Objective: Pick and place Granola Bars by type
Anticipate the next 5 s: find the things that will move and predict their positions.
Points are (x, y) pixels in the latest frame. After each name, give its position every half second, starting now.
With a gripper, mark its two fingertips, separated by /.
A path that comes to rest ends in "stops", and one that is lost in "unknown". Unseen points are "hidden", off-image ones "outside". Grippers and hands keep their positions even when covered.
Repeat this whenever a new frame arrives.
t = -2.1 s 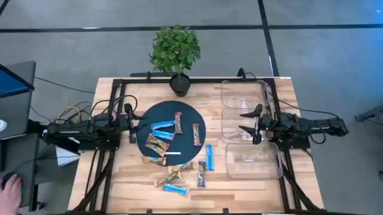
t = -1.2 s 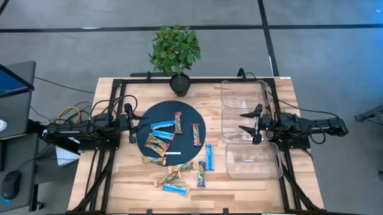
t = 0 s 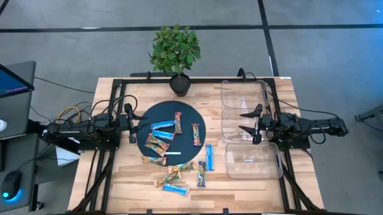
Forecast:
robot's right gripper: (239, 126)/(239, 116) (239, 125)/(240, 115) (240, 121)/(241, 112) (243, 122)/(244, 111) (244, 125)/(244, 113) (219, 121)/(219, 109) (200, 127)/(198, 117) (200, 132)/(196, 123) (200, 137)/(193, 130) (201, 134)/(194, 129) (198, 135)/(190, 130)

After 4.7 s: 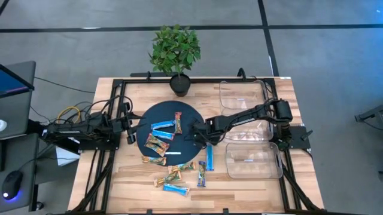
robot's right gripper: (201, 134)/(193, 129) (198, 135)/(192, 130) (198, 133)/(194, 130) (189, 134)/(185, 131) (185, 134)/(181, 130) (194, 138)/(190, 135) (196, 137)/(191, 133) (198, 135)/(191, 130) (199, 135)/(194, 130) (198, 133)/(197, 131) (201, 125)/(200, 123)

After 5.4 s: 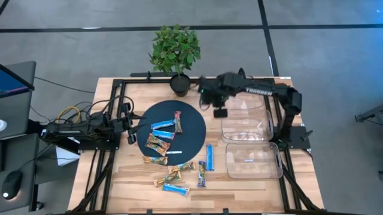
robot's left gripper: (147, 118)/(148, 123) (147, 118)/(148, 123) (147, 118)/(148, 123) (147, 118)/(148, 123) (147, 118)/(148, 123) (147, 119)/(148, 124) (154, 126)/(153, 131) (166, 136)/(165, 140) (166, 138)/(165, 142) (163, 135)/(163, 139) (164, 124)/(164, 129)
robot's right gripper: (216, 102)/(216, 100) (232, 94)/(232, 92) (237, 94)/(238, 93) (237, 95)/(238, 91) (228, 91)/(229, 87) (209, 128)/(207, 124) (209, 138)/(207, 134) (217, 130)/(215, 125) (236, 127)/(233, 122) (237, 129)/(235, 125) (233, 130)/(231, 126)

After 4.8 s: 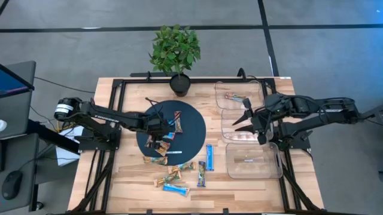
light blue granola bar: (163, 124) (163, 124) (163, 124) (164, 124) (165, 124) (165, 124) (172, 122) (193, 132) (199, 133) (211, 128) (223, 123)
robot's left gripper: (164, 131)/(164, 135) (165, 119)/(165, 125) (165, 119)/(166, 125) (166, 122)/(167, 128) (165, 123)/(166, 126) (166, 124)/(166, 125) (173, 123)/(173, 124) (194, 131)/(193, 133) (202, 133)/(201, 134) (216, 136)/(216, 137) (232, 127)/(232, 128)
robot's right gripper: (234, 130)/(232, 125) (231, 132)/(228, 127) (229, 133)/(227, 128) (229, 133)/(227, 128) (229, 133)/(227, 128) (229, 133)/(227, 128) (229, 133)/(227, 129) (225, 119)/(224, 114) (239, 86)/(242, 83) (251, 84)/(254, 81) (252, 82)/(256, 80)

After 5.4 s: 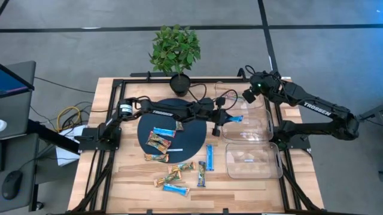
light blue granola bar: (232, 118) (236, 129) stops
robot's left gripper: (235, 118)/(234, 120) (236, 114)/(235, 121) (231, 110)/(229, 119) (188, 125)/(186, 132) (173, 134)/(171, 141) (168, 130)/(168, 137) stops
robot's right gripper: (252, 82)/(255, 80) (252, 82)/(255, 80) (246, 87)/(249, 84) (232, 98)/(233, 94) (212, 131)/(211, 127) (204, 144)/(202, 140) (205, 153)/(203, 149) (200, 163)/(197, 159) (202, 168)/(198, 165) (205, 170)/(199, 166) (205, 171)/(198, 167)

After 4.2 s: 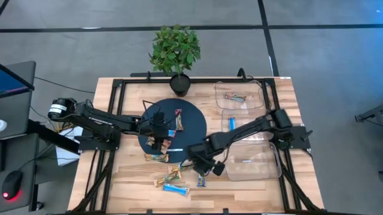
granola bar with dark blue ends: (202, 174) (201, 173) (200, 173) (198, 170) (197, 165) (196, 164) (196, 164) (196, 163) hidden hidden hidden
robot's right gripper: (203, 169)/(199, 166) (204, 170)/(197, 166) (205, 170)/(198, 166) (201, 166)/(198, 164) (201, 162)/(198, 160) (201, 162)/(198, 159) (200, 162)/(197, 159) (200, 160)/(198, 158) (200, 150)/(198, 148) (210, 136)/(209, 133) (213, 126)/(212, 124)

